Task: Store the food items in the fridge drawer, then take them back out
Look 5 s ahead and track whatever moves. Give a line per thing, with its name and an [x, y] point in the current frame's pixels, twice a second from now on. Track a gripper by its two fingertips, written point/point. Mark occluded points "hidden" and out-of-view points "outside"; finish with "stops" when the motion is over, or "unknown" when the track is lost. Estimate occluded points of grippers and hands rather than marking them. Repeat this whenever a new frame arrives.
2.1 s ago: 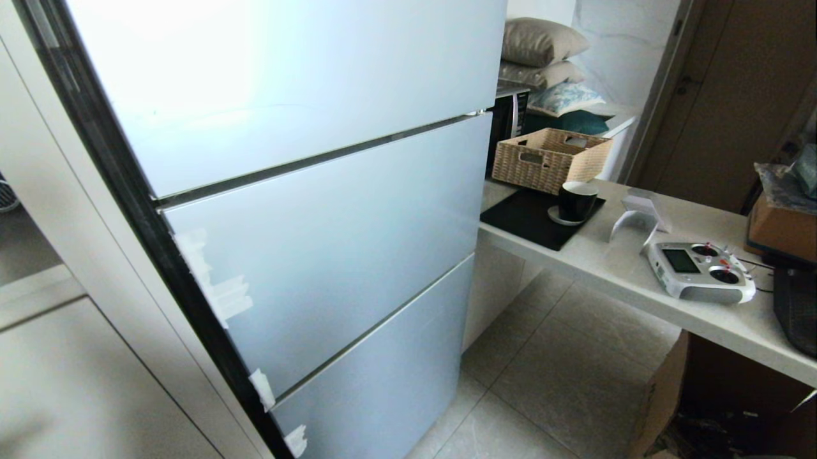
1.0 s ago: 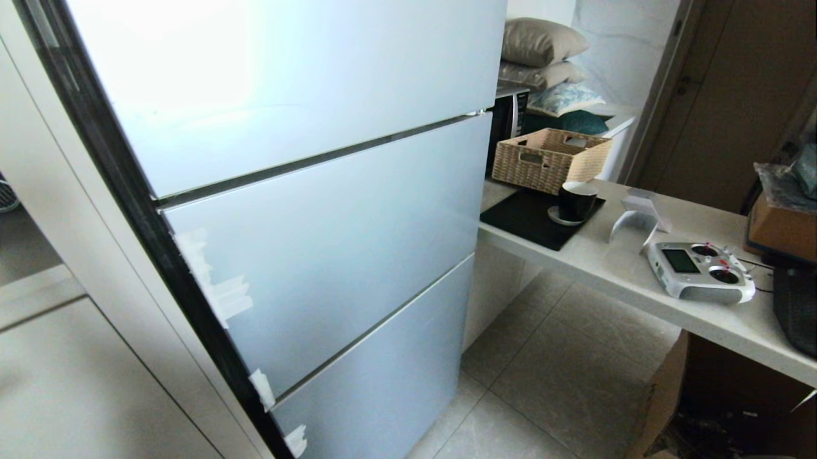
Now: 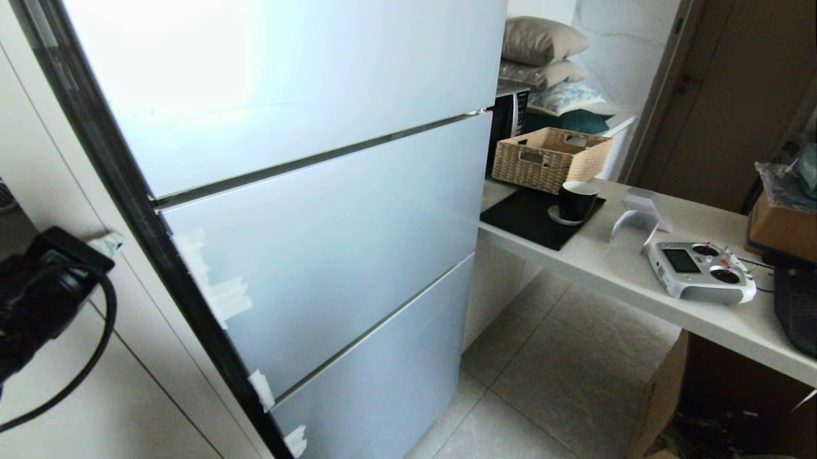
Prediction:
silver fridge door: [347, 242] [347, 242] [347, 242] [348, 243] [351, 249] [362, 258] [400, 280] [562, 297] [633, 270] [642, 240] [642, 234]
robot's left gripper: [131, 232]/[133, 230] [172, 227]/[174, 225] [194, 234]/[196, 233] [222, 246]/[224, 245] [239, 265]/[241, 263] [262, 283]/[264, 282] [299, 324]/[300, 323] [182, 308]/[184, 307] [22, 361]/[26, 360] outside outside

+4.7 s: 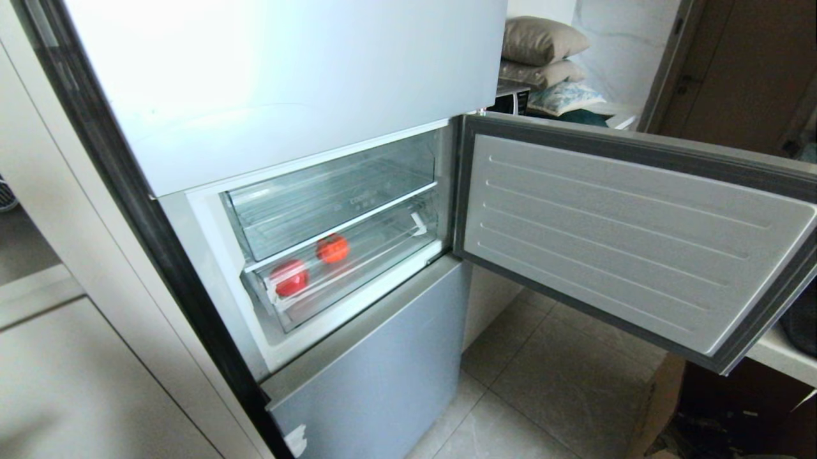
silver fridge door: [642, 231] [642, 237] [646, 240] [670, 249] [733, 267] [770, 273] hidden hidden hidden hidden hidden
clear plastic drawer: [343, 259] [343, 259] [348, 258] [386, 256] [496, 256] [622, 277] [705, 302] [715, 307] stops
red apple: [288, 277] [288, 277] [292, 275] [329, 270] [430, 261] [535, 269] [613, 284] [628, 288] stops
small orange pumpkin: [332, 249] [332, 249] [336, 248] [371, 245] [472, 244] [583, 260] [667, 281] [683, 286] stops
robot's right gripper: outside outside outside outside outside outside outside outside [779, 436]/[812, 426] [651, 355]/[698, 347] [623, 317]/[675, 313]

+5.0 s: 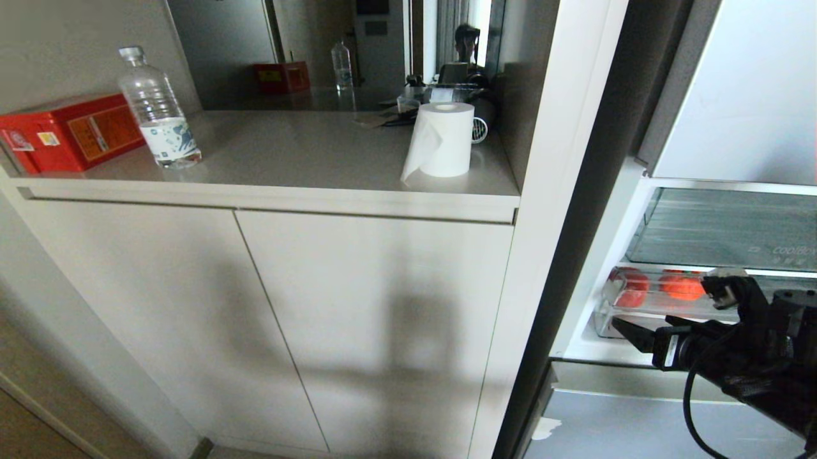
clear plastic drawer: [715, 307] [715, 307] [715, 307] [715, 307] [715, 307] [714, 309] [714, 313] [719, 328] [722, 338] [720, 329] [720, 329]
red apple: [628, 288] [628, 288] [628, 288] [628, 288] [628, 288] [627, 290] [628, 294] [647, 320] [660, 337] [650, 323] [648, 322]
small orange pumpkin: [683, 286] [683, 286] [683, 286] [683, 286] [683, 286] [683, 288] [685, 292] [705, 315] [719, 328] [707, 316] [706, 315]
robot's right gripper: [623, 317]/[675, 313] [613, 310]/[668, 307] [609, 297]/[664, 296] [611, 294]/[667, 294] [611, 291]/[657, 291] [605, 293]/[606, 293] [610, 304]/[611, 303] [640, 336]/[642, 336] [660, 351]/[672, 351] [664, 347]/[709, 346] [690, 298]/[753, 302]

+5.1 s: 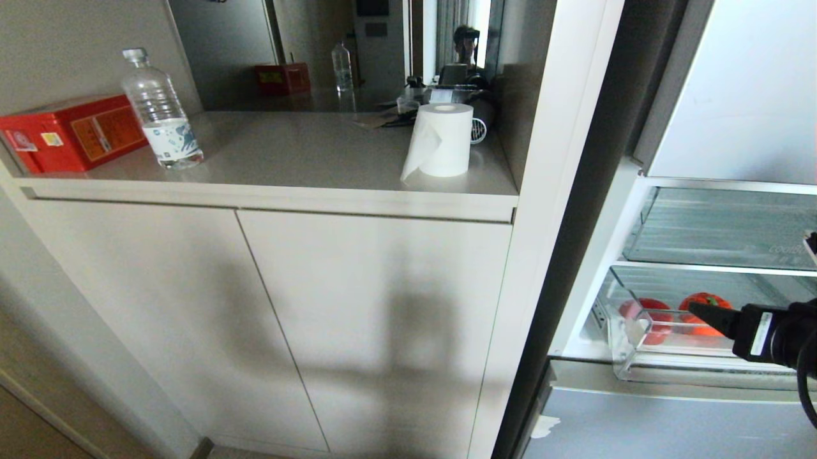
clear plastic drawer: [720, 329] [720, 329] [720, 331] [725, 361] [728, 372] stops
red apple: [647, 321] [647, 321] [649, 324] [690, 390] [704, 413] stops
small orange pumpkin: [706, 315] [706, 315] [709, 319] [753, 375] [770, 396] stops
robot's right gripper: [697, 298]/[749, 302] [701, 285]/[703, 285] [680, 305]/[681, 305] [725, 339]/[727, 339] [743, 335]/[745, 335] [748, 338]/[750, 338] [744, 347]/[746, 347] [708, 372]/[753, 372] [701, 397]/[766, 394] [697, 412]/[768, 405] [681, 400]/[750, 394]

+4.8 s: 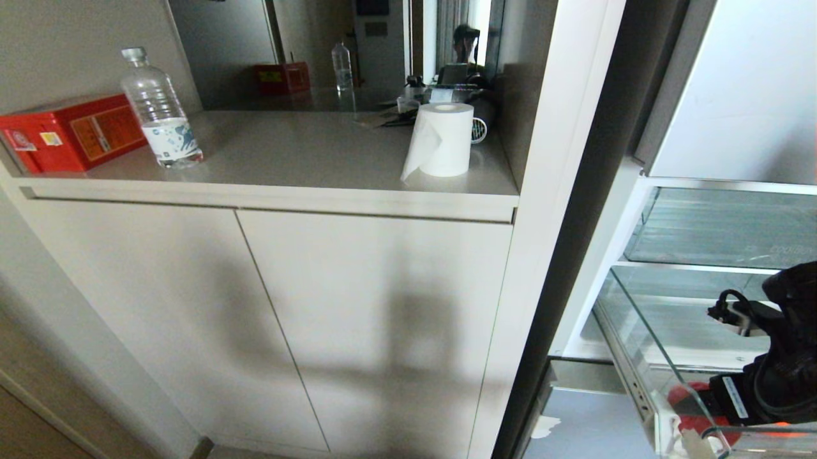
red apple: [705, 413] [703, 412] [703, 412] [707, 415] [712, 418] [716, 393] [745, 379] [774, 379] hidden [812, 448] hidden
robot's right gripper: [686, 404]/[755, 397] [677, 397]/[746, 391] [674, 386]/[743, 381] [677, 392]/[746, 387] [689, 395]/[737, 391] [689, 377]/[735, 374] [717, 356]/[767, 353] [799, 365]/outside outside outside outside

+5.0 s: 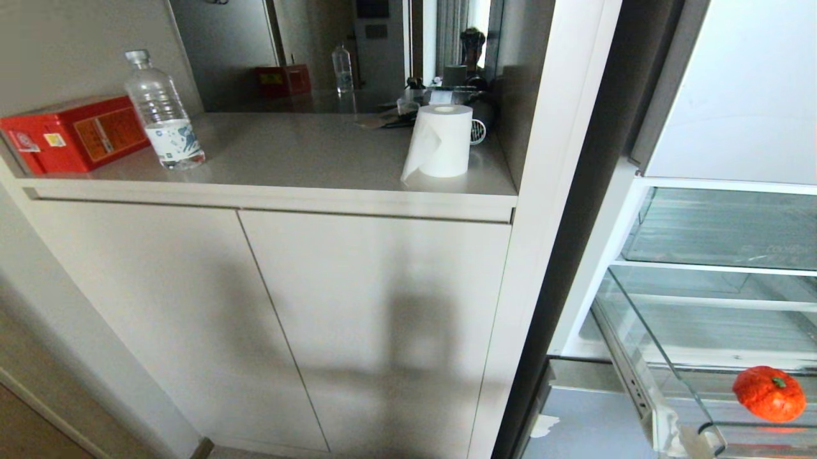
silver fridge door: hidden hidden hidden [734, 257] [675, 246] [656, 243] stops
clear plastic drawer: [728, 372] [676, 349] [625, 326] [554, 308] [443, 297] [409, 295] stops
small orange pumpkin: [770, 395] [698, 365] [627, 335] [547, 311] [450, 298] [420, 295] stops
robot's right gripper: outside outside outside outside outside outside/[740, 333] outside stops

